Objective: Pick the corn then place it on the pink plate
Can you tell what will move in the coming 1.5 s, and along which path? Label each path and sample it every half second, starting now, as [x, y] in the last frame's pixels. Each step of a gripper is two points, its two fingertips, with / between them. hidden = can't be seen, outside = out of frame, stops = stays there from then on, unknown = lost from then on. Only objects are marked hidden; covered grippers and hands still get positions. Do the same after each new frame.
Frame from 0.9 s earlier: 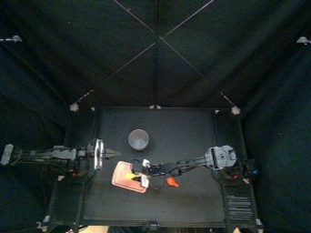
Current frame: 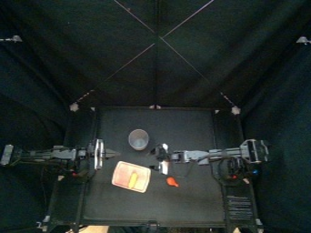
right gripper: [148, 167]/[149, 154] [175, 160]/[175, 148] [184, 162]/[183, 150] [184, 163]/[184, 151]

